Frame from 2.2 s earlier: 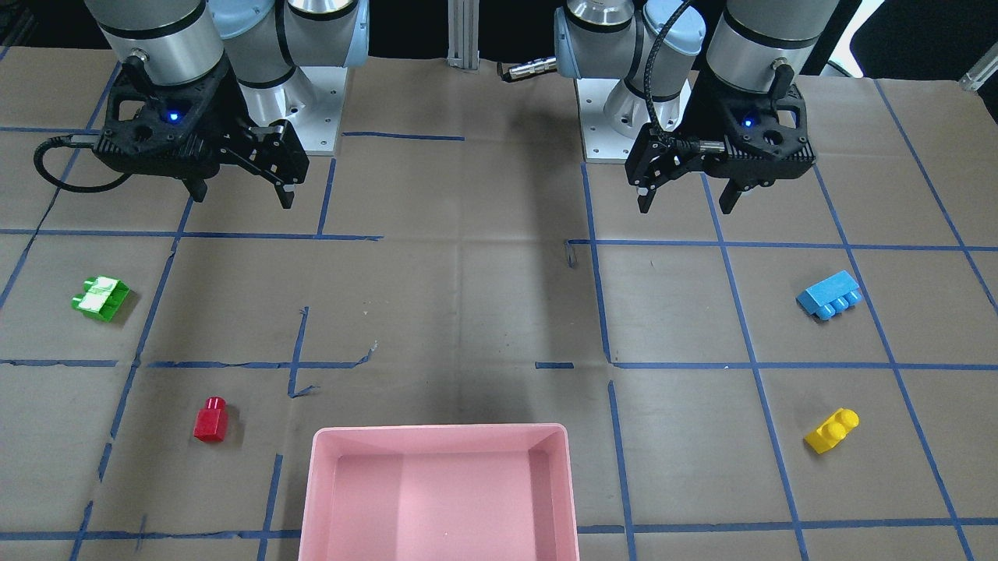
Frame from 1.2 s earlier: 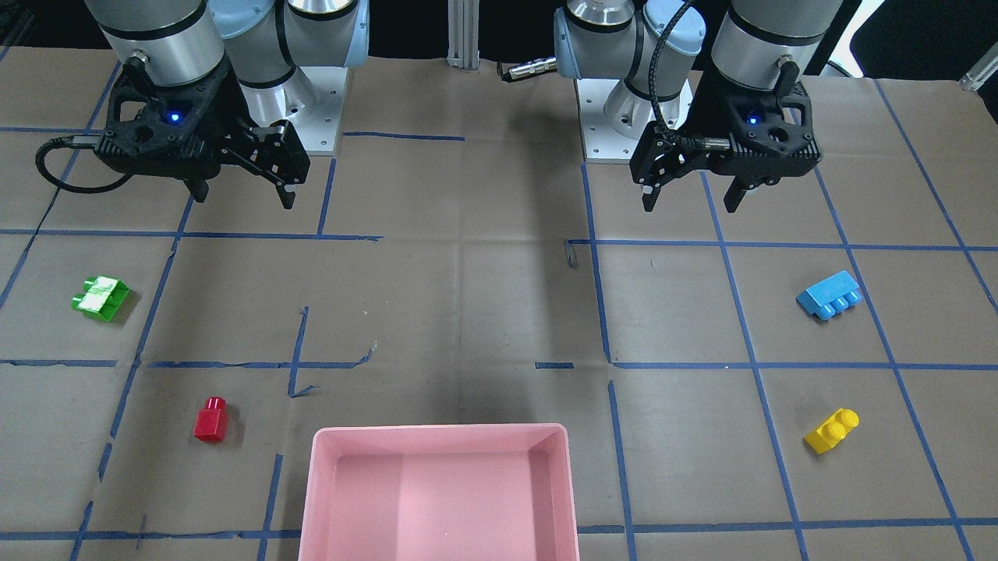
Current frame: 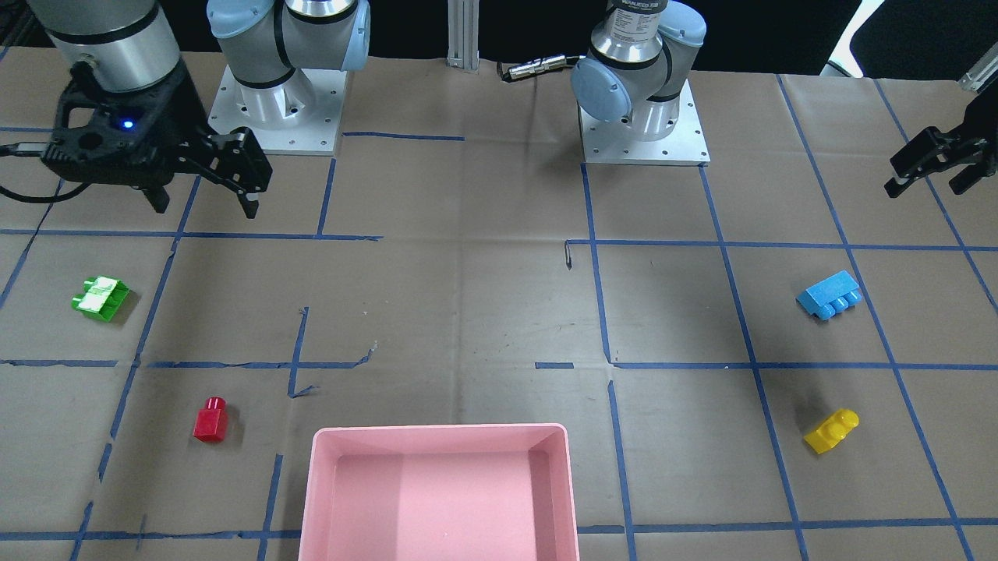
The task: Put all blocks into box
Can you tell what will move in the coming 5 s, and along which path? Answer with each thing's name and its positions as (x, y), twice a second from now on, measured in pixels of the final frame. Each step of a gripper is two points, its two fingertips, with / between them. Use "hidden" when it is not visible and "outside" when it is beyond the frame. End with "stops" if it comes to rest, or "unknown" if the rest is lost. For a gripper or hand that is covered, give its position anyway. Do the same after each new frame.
green block: (100, 298) (100, 298) (100, 298) (100, 298) (100, 298) (99, 298) (99, 299) (95, 299) (86, 300) (48, 317) (75, 360)
robot's left gripper: (947, 192)/(887, 195) (957, 197)/(894, 176) (934, 220)/(883, 178) (892, 246)/(849, 205) (875, 266)/(834, 227) (860, 295)/(822, 257) (848, 304)/(811, 267) (839, 310)/(805, 272) (833, 313)/(801, 275) (833, 313)/(803, 277) (836, 311)/(814, 286)
robot's right gripper: (250, 219)/(169, 214) (115, 227)/(28, 227) (106, 240)/(29, 237) (94, 257)/(32, 245) (99, 285)/(44, 271) (114, 299)/(61, 286) (121, 297)/(69, 284) (124, 299)/(75, 286) (115, 299)/(82, 290) (52, 302)/(13, 292) (84, 355)/(29, 360)

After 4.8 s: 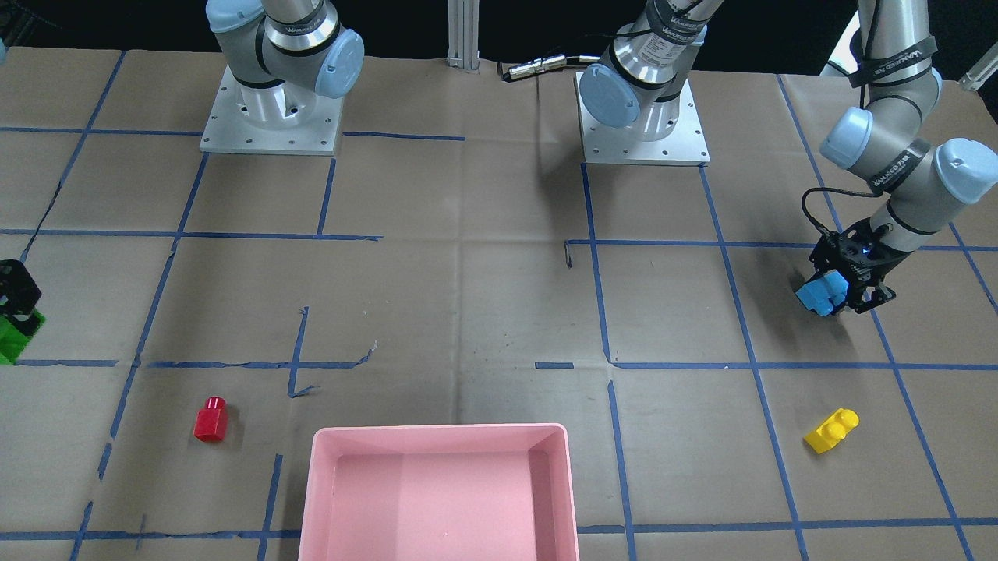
green block: (14, 333) (198, 412) (381, 490) (485, 508) (527, 500) (527, 500) (527, 500) (527, 500) hidden hidden hidden
blue block: (826, 291) (867, 299) (908, 307) (918, 310) (883, 326) (789, 374) (676, 435) (589, 484) (554, 511) (520, 538) (508, 547)
robot's left gripper: (834, 311)/(809, 283) (862, 314)/(837, 289) (924, 325)/(888, 303) (949, 333)/(904, 315) (916, 340)/(867, 331) (819, 389)/(770, 388) (662, 474)/(609, 478) (563, 506)/(512, 510) (545, 531)/(497, 534) (554, 528)/(485, 532) (667, 487)/(579, 497)
robot's right gripper: (41, 333)/outside (246, 410)/(191, 430) (446, 481)/(398, 507) (485, 475)/(419, 514) (443, 460)/(368, 500) (237, 404)/(144, 441) (196, 397)/(109, 423) (229, 404)/(156, 420) (243, 387)/(182, 397) (241, 395)/(182, 401) (236, 408)/(178, 408)

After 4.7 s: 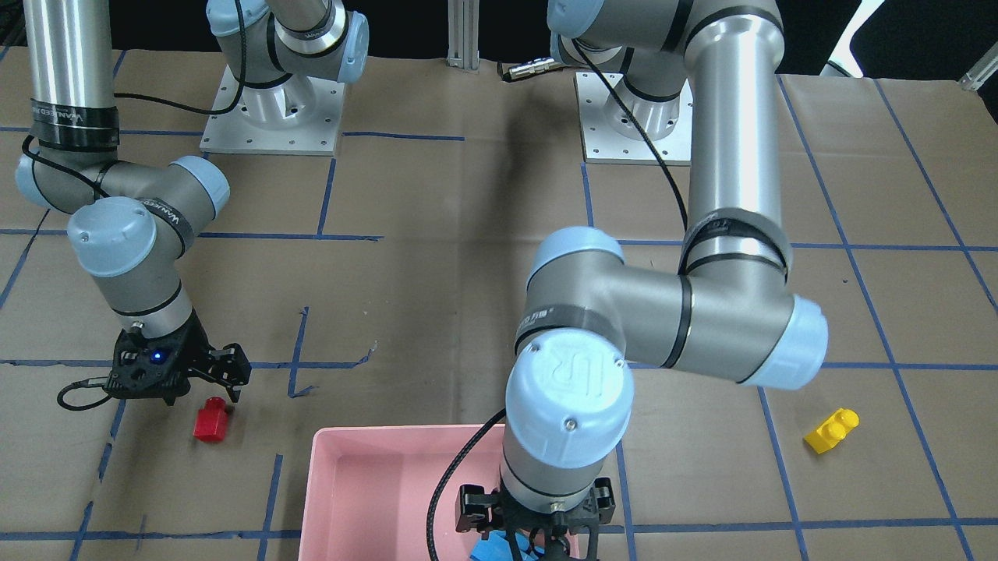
red block: (210, 419) (210, 419) (210, 419) (206, 424) (200, 430) (242, 454) (284, 478) (375, 492) (430, 502) (419, 505) (419, 505)
yellow block: (831, 430) hidden hidden hidden (831, 430) (831, 430) (831, 430) (831, 430) (834, 433) (858, 439) (916, 443)
robot's left gripper: (578, 522)/(498, 527) (720, 478)/(632, 486) (910, 448)/(826, 447) (996, 430)/(916, 412) (957, 426)/(890, 378) (903, 432)/(851, 381) (888, 443)/(837, 396) (871, 457)/(823, 410) (854, 455)/(816, 417) (851, 446)/(832, 429) (912, 452)/(888, 435)
robot's right gripper: (238, 400)/(180, 402) (237, 412)/(181, 411) (240, 414)/(190, 414) (238, 418)/(200, 419) (220, 427)/(197, 427) (205, 448)/(177, 450) (305, 468)/(274, 471) (447, 491)/(419, 492) (473, 510)/(416, 516) (480, 512)/(402, 522) (397, 480)/(308, 494)

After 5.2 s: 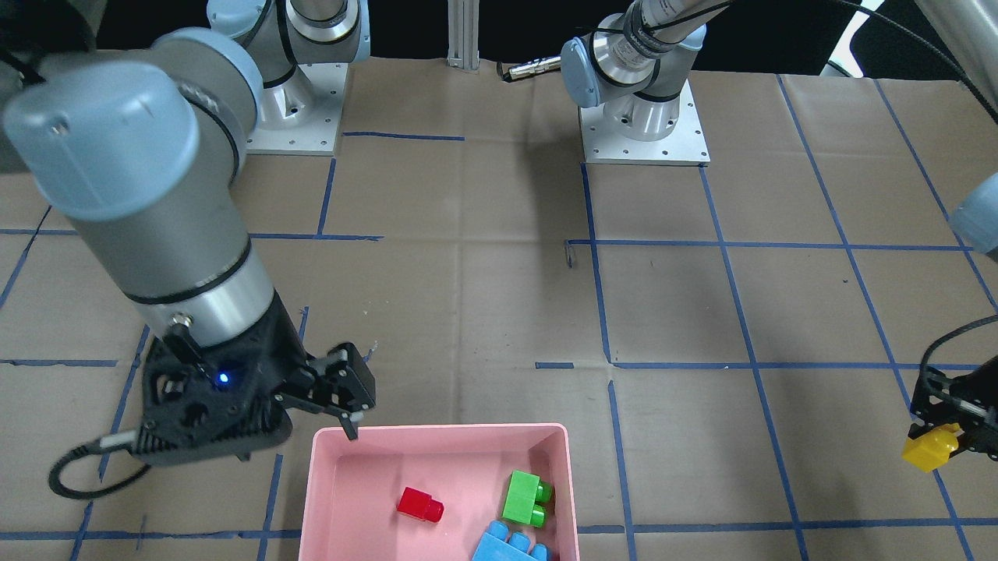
yellow block: (936, 444) (827, 463) (719, 483) (640, 497) (575, 509) (510, 520) stops
robot's left gripper: (936, 450)/(909, 434) (923, 452)/(894, 442) (770, 473)/(740, 471) (592, 490)/(562, 492) (528, 509)/(501, 511) (540, 520)/(488, 524) (635, 481)/(553, 485) (726, 345)/(644, 344) (721, 271)/(643, 265) (711, 256)/(634, 246) (716, 246)/(640, 238)
robot's right gripper: (356, 437)/(261, 455) (317, 277)/(229, 294) (327, 217)/(250, 228) (325, 207)/(249, 216) (324, 210)/(246, 217) (323, 212)/(245, 219) stops

